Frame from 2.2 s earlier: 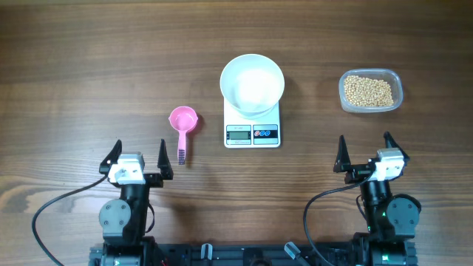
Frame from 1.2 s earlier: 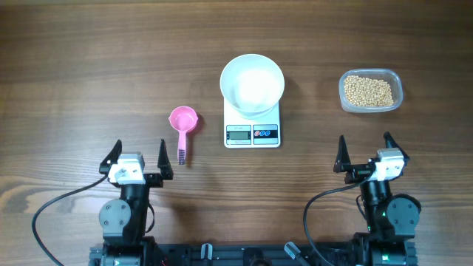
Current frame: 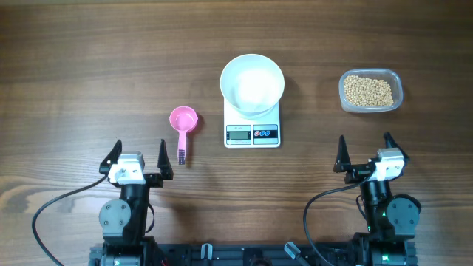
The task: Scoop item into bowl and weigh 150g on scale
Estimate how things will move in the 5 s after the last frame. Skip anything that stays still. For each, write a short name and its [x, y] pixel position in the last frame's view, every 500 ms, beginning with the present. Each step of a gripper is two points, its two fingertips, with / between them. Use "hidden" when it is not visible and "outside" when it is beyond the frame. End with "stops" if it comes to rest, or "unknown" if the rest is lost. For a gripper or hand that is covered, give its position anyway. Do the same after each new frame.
robot's left gripper: [121, 141]/[162, 141] [121, 141]/[162, 141] [121, 141]/[162, 141] [121, 141]/[162, 141] [121, 141]/[162, 141] [109, 130]/[157, 132] [88, 133]/[146, 136] [72, 114]/[138, 125] [56, 99]/[121, 103] [136, 96]/[177, 105] [133, 100]/[173, 99]

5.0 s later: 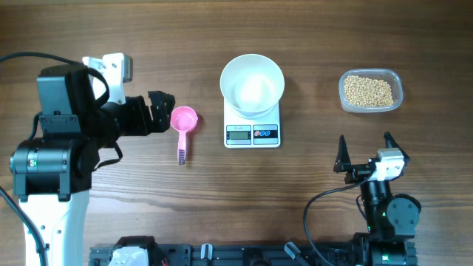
robot's left gripper: [133, 100]/[173, 99] [132, 105]/[172, 101] [119, 114]/[157, 97] [124, 141]/[160, 119] [147, 150]/[178, 129] [158, 157]/[186, 138] [164, 150]/[189, 135] [173, 149]/[194, 138] [176, 150]/[198, 141] stops

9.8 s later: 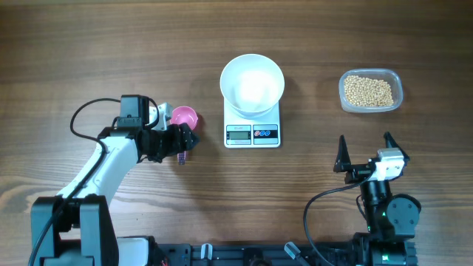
pink measuring scoop: [183, 129] [183, 129] [183, 129] [183, 129] [183, 129] [177, 129] [175, 128] [169, 108] [166, 100] [172, 102] [174, 103]
robot's left gripper: [176, 147]/[198, 139] [176, 147]/[198, 139] [170, 147]/[193, 138] [175, 144]/[195, 137] [179, 145]/[191, 141] [183, 142]/[188, 140] [186, 138]/[186, 138] [184, 116]/[184, 116] [185, 112]/[185, 112] [191, 115]/[191, 115] [193, 116]/[193, 116]

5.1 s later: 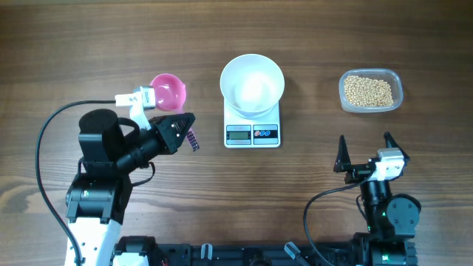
pink measuring scoop: [174, 103] [174, 103] [174, 103] [174, 103] [174, 103] [175, 104] [176, 105] [173, 112] [169, 122] [172, 130] [178, 126]
robot's left gripper: [193, 116]/[193, 116] [193, 116]/[193, 116] [193, 117]/[193, 117] [194, 117]/[194, 117] [194, 117]/[194, 117] [194, 117]/[194, 117] [195, 118]/[195, 118] [195, 118]/[195, 118] [186, 132]/[186, 132] [185, 140]/[186, 140] [188, 134]/[188, 134]

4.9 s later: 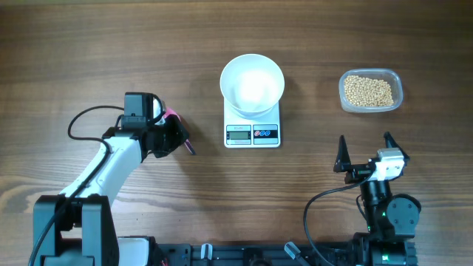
pink measuring scoop: [175, 126] [190, 125] [193, 124] [194, 123] [193, 123] [193, 116] [189, 107] [183, 111] stops
robot's left gripper: [188, 134]/[188, 134] [198, 133]/[199, 132] [198, 134]/[202, 132] [197, 135]/[202, 132] [199, 134]/[200, 133] [200, 130]/[200, 130] [197, 118]/[197, 118] [190, 125]/[190, 125] stops

